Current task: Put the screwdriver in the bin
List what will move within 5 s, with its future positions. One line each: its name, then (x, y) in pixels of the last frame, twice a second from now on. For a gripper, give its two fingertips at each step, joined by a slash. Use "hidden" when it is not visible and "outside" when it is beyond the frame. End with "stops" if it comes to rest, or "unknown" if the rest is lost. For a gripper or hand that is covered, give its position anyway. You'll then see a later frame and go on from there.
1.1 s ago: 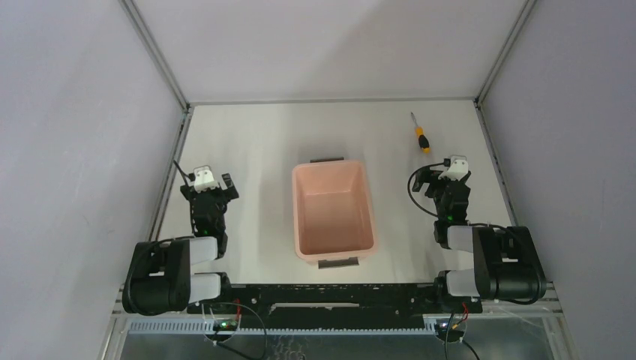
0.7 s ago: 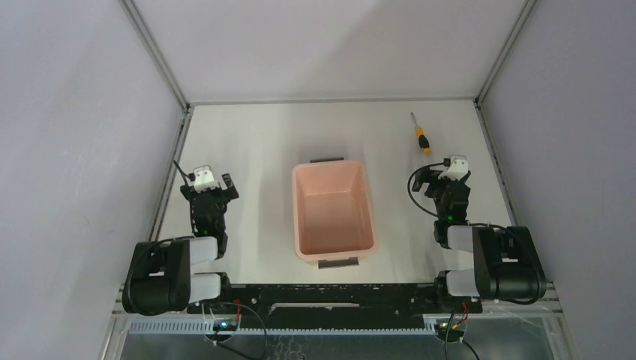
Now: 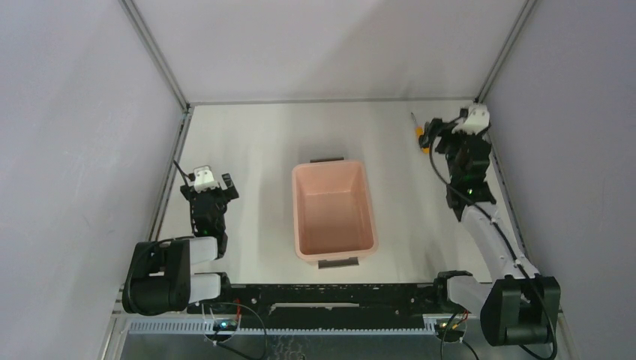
yellow and black screwdriver: (420, 135) (420, 135) (420, 135) (419, 134) (418, 123) (418, 93) (402, 101) (357, 174) (338, 208) (331, 224) (329, 227)
right gripper: (421, 146)/(438, 152) (419, 109)/(434, 112) (411, 126)/(426, 127) (412, 144)/(424, 145) (413, 134)/(420, 136) (411, 103)/(417, 108) (393, 118)/(400, 126) (350, 189)/(358, 197) (334, 226)/(342, 226) (327, 238)/(336, 238) (325, 215)/(341, 216)

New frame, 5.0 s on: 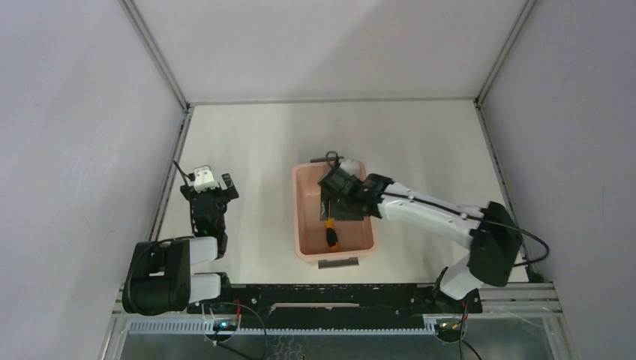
right gripper: (323, 219)/(339, 220) (369, 160)/(387, 165) (418, 169)/(433, 175) (416, 192)/(430, 197) stops

